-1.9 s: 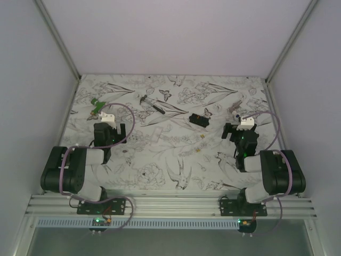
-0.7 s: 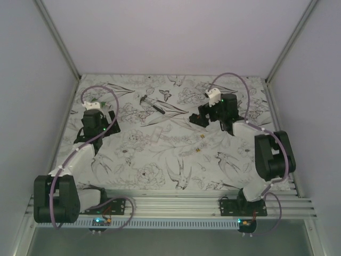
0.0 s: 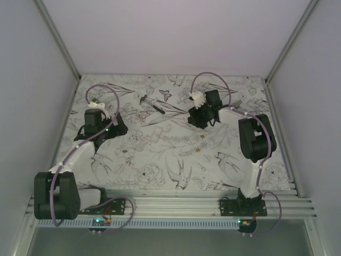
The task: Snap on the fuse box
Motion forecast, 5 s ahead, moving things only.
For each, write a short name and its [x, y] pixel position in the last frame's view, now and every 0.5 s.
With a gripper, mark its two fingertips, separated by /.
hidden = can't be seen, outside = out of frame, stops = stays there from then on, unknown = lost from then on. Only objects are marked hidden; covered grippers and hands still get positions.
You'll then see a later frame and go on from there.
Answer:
black fuse box: [198, 122] [183, 136] [179, 140] [176, 143] [171, 144] [169, 141] stops
robot's left gripper: [111, 132]/[127, 128] [116, 131]/[131, 127] [123, 135]/[138, 132] [129, 137]/[143, 134] [134, 141]/[148, 139] [137, 141]/[150, 139] [138, 141]/[151, 140] stops
robot's right gripper: [192, 124]/[200, 118] [179, 138]/[185, 132] [172, 157]/[178, 146] [178, 156]/[188, 145] [181, 141]/[191, 131] [179, 134]/[191, 125] [191, 146]/[201, 141] [194, 149]/[201, 147] [196, 151]/[202, 149] stops

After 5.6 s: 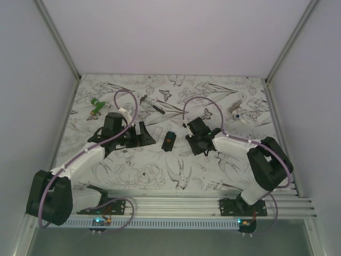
small orange blade fuse: hidden hidden [168, 141] [168, 150] [181, 168] [181, 177] hidden hidden hidden hidden [190, 169]
robot's left gripper: [143, 144]/[155, 142] [152, 142]/[159, 139] [163, 143]/[168, 141] [166, 141]/[167, 140] [162, 142]/[166, 140] [152, 146]/[159, 143] [139, 149]/[153, 144] [137, 151]/[152, 146] stops
robot's right gripper: [193, 152]/[196, 150] [178, 146]/[181, 144] [169, 145]/[171, 142] [167, 143]/[169, 141] [165, 142]/[167, 140] [175, 156]/[181, 151] [175, 181]/[184, 173] [181, 178]/[190, 171] [186, 169]/[195, 164] [189, 170]/[199, 165] [197, 169]/[208, 165]

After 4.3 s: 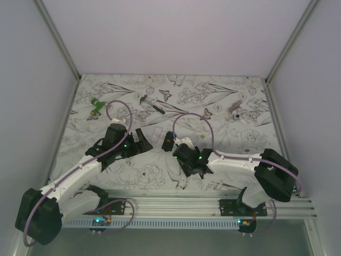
robot's right gripper: [188, 170]/[198, 165] [193, 171]/[204, 166] [194, 168]/[206, 164] [191, 172]/[203, 167] [193, 167]/[206, 162] [189, 164]/[199, 160] [187, 168]/[194, 164] stops

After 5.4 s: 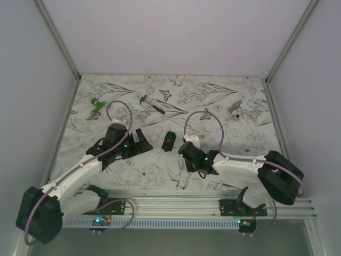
robot's left gripper: [137, 152]/[152, 147] [138, 153]/[153, 147] [148, 149]/[159, 144] [158, 146]/[163, 144] [162, 146]/[165, 145] [163, 145]/[165, 145] [163, 142]/[163, 142] [156, 132]/[156, 132] [154, 127]/[154, 127] [159, 131]/[159, 131] [158, 131]/[159, 131]
robot's right gripper: [189, 166]/[194, 164] [190, 165]/[193, 164] [182, 158]/[185, 156] [168, 151]/[170, 148] [165, 149]/[167, 147] [164, 148]/[166, 146] [161, 147]/[164, 142] [163, 133]/[167, 129] [158, 132]/[160, 130] stops

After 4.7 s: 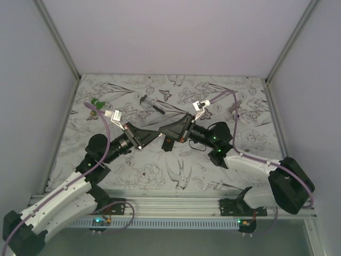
black fuse box: [169, 141] [169, 141] [169, 141] [169, 141] [169, 141] [169, 141] [169, 141] [169, 141] [169, 142] [168, 146] [167, 151]
robot's left gripper: [159, 132]/[159, 132] [158, 131]/[158, 131] [156, 132]/[158, 132] [140, 136]/[145, 133] [142, 145]/[153, 139] [142, 148]/[155, 140] stops
robot's right gripper: [159, 129]/[159, 129] [159, 130]/[159, 129] [157, 129]/[157, 129] [161, 129]/[161, 129] [165, 139]/[165, 139] [164, 140]/[164, 140] [165, 140]/[165, 140] [165, 140]/[165, 140] [165, 141]/[165, 141] [164, 143]/[164, 143] [162, 149]/[162, 149]

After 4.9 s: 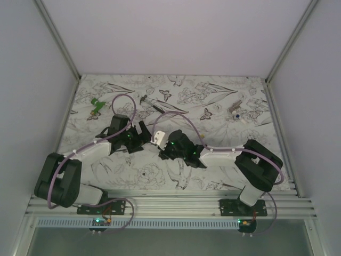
black fuse box: [167, 151] [167, 151] [167, 152] [166, 152] [166, 152] [166, 152] [166, 152] [164, 152] [162, 151] [161, 151] [159, 151]
robot's left gripper: [143, 148]/[156, 140] [142, 148]/[154, 140] [142, 149]/[154, 141] [142, 149]/[154, 141] [142, 149]/[154, 141] [143, 150]/[155, 142] [146, 152]/[155, 146] [149, 154]/[157, 149] [150, 155]/[157, 150] stops

